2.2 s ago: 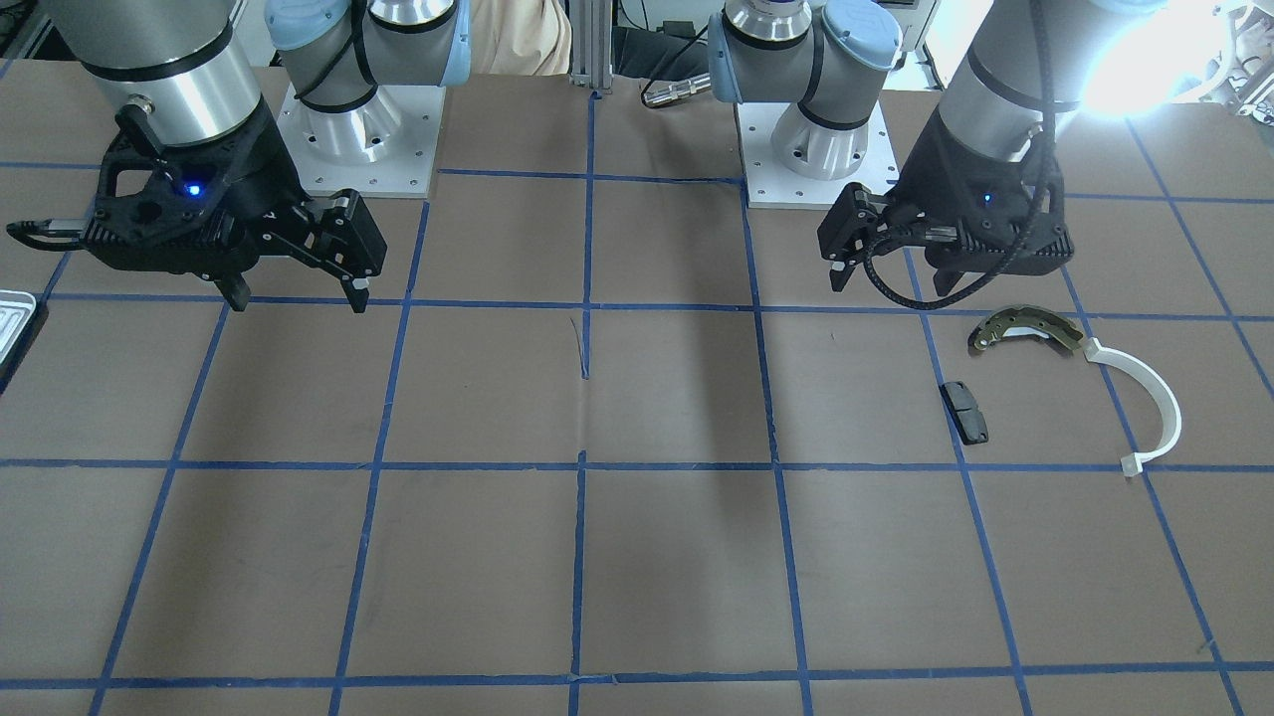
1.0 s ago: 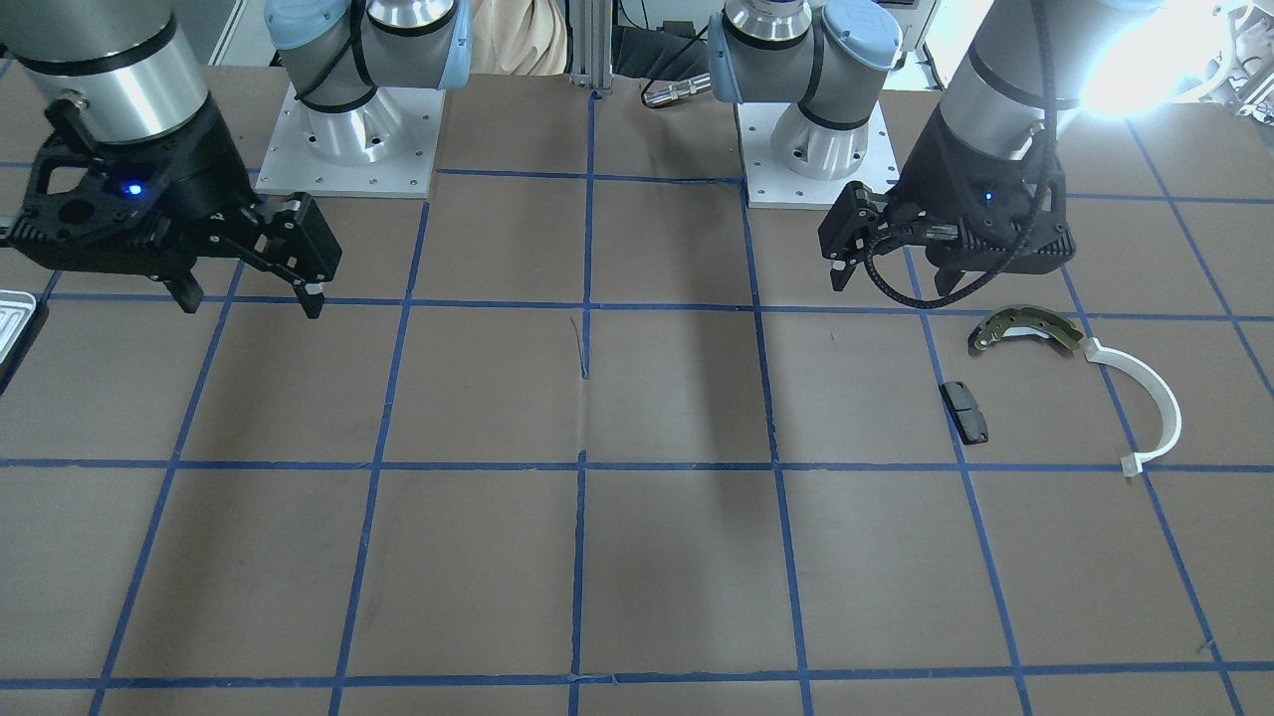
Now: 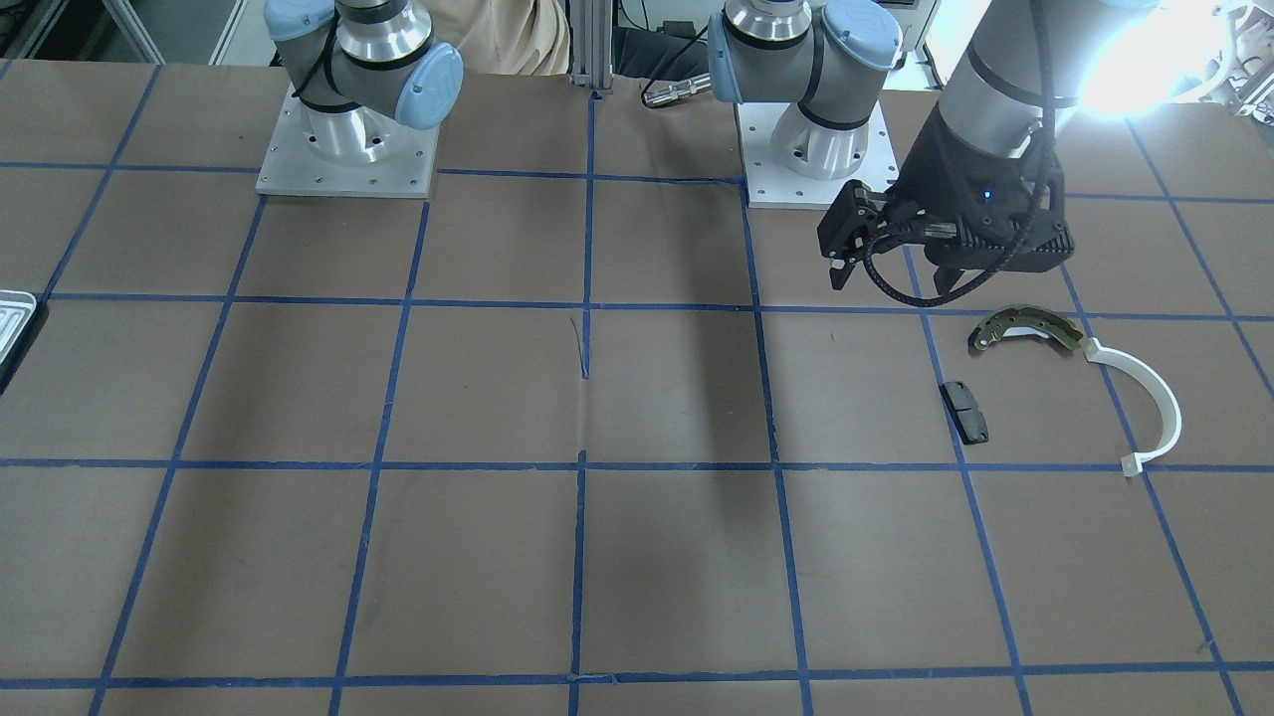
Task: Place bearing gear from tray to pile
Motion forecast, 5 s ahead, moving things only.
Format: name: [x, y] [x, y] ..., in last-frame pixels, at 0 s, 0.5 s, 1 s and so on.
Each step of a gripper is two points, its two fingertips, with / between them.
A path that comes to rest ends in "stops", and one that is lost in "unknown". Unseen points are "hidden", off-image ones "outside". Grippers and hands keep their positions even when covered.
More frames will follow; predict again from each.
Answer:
robot's right gripper: outside outside outside outside outside outside outside outside [60, 319]/[35, 319] [332, 367]/[310, 362] [546, 431]/[527, 425]

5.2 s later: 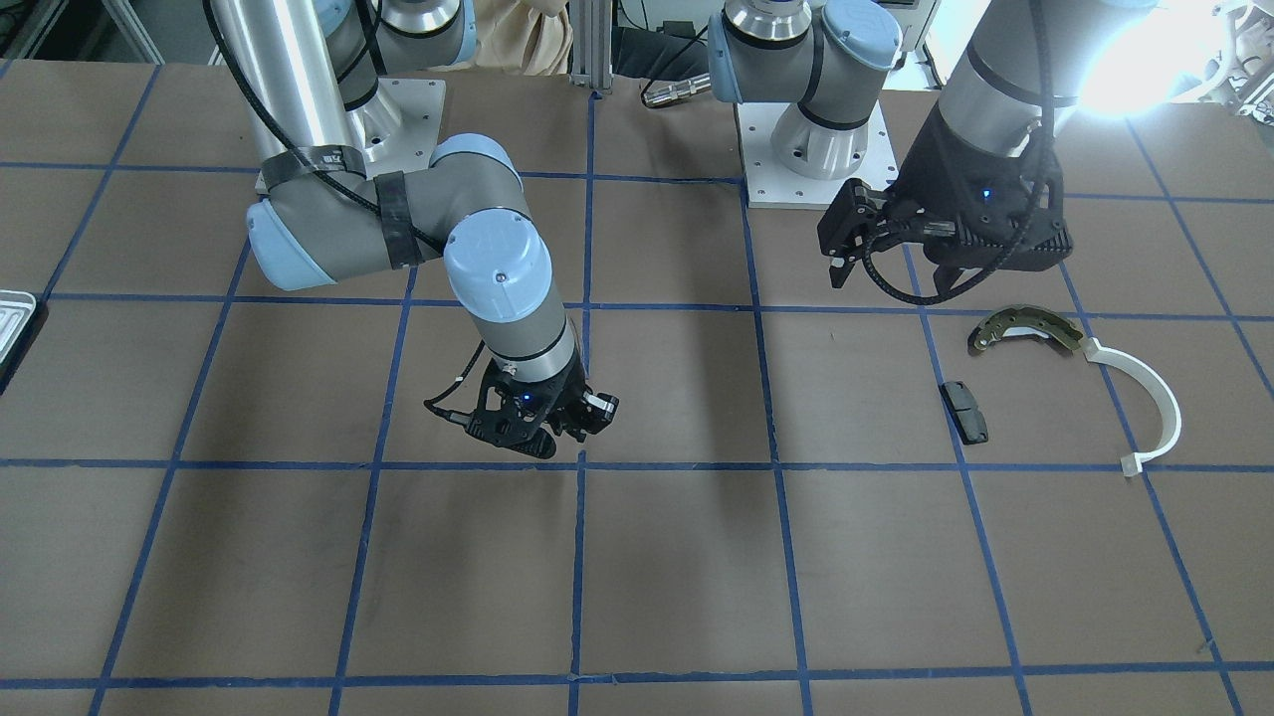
robot's left gripper: [932, 287]/[837, 282] [932, 288]/[837, 282] [919, 302]/[825, 296] [775, 373]/[685, 364] [648, 411]/[569, 409] [614, 419]/[543, 424] [608, 412]/[543, 420] [594, 417]/[561, 420] [598, 420]/[580, 421] [747, 444]/[728, 443] [967, 441]/[948, 438]
robot's right gripper: [582, 433]/[563, 428] [587, 443]/[542, 431] [410, 424]/[329, 417] [99, 362]/[11, 366] outside outside outside outside outside outside [180, 353]/[160, 350]

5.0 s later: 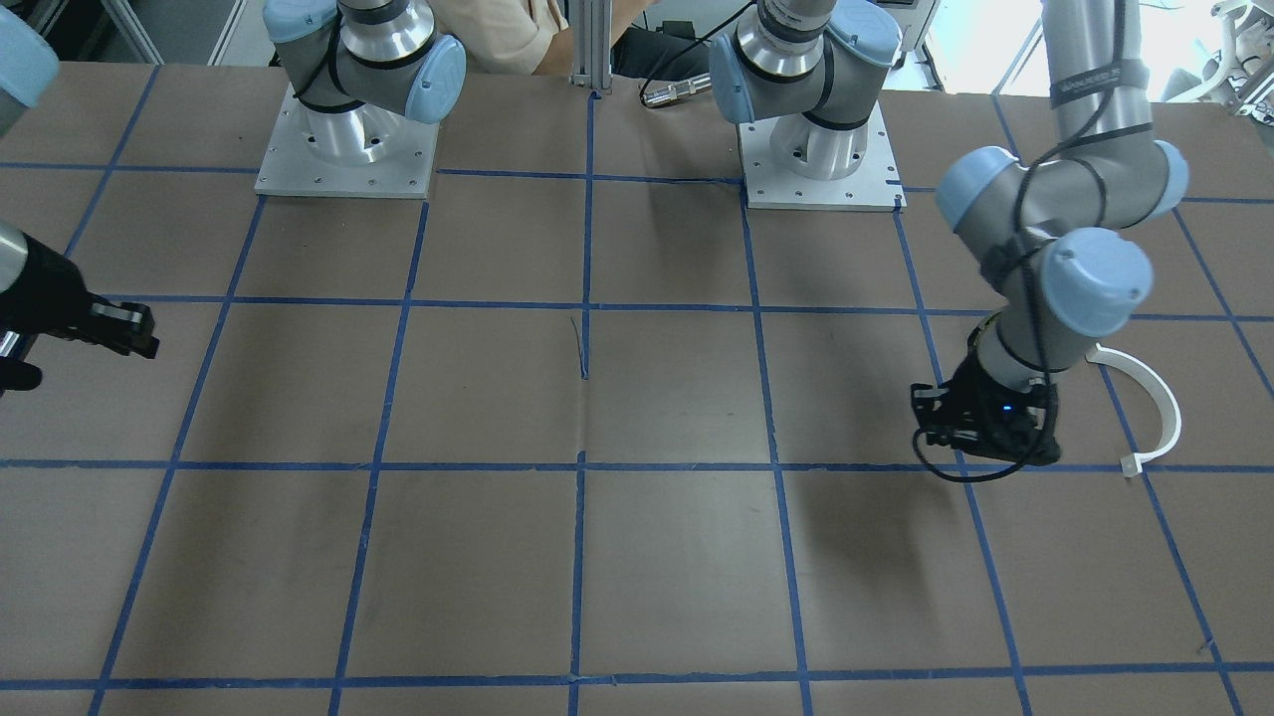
robot's left gripper: [948, 443]/[929, 440] [1045, 418]/[1027, 415] [1064, 419]/[1014, 411] [1014, 419]/[945, 411] [887, 399]/[817, 396] [728, 420]/[656, 421] [638, 460]/[563, 456] [617, 463]/[549, 458] [606, 467]/[561, 464] [594, 470]/[570, 468] [615, 471]/[596, 469]
robot's right gripper: [157, 351]/[137, 348] [410, 392]/[393, 384] [560, 440]/[545, 431] [588, 469]/[559, 453] [481, 472]/[401, 445] [296, 343]/[196, 328] [291, 293]/[188, 282] [297, 301]/[192, 295] [324, 313]/[219, 312] stops

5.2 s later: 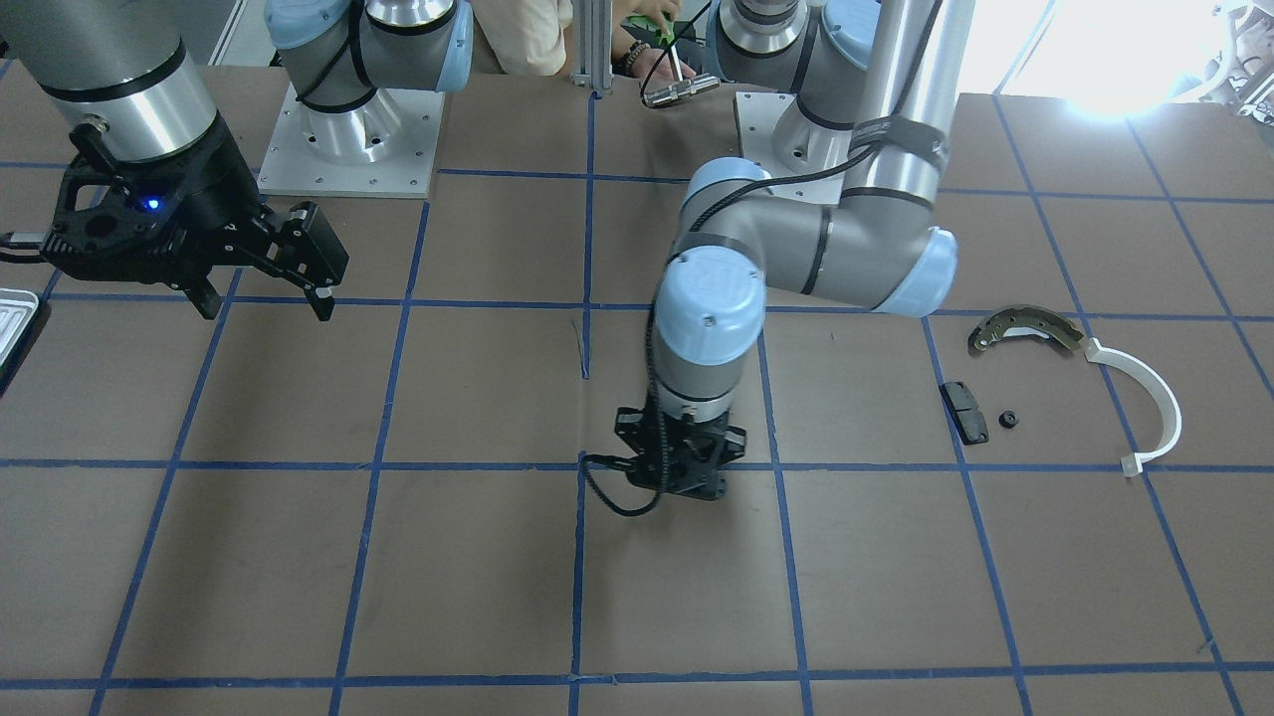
robot's left gripper: [674, 471]/[655, 467] [874, 462]/[855, 457] [1030, 444]/[1012, 440] [1053, 449]/[1036, 445] [1086, 458]/[1037, 443] [1037, 463]/[972, 444] [918, 402]/[837, 387] [917, 302]/[821, 289] [919, 281]/[824, 269] [913, 283]/[819, 271] [908, 281]/[813, 266]

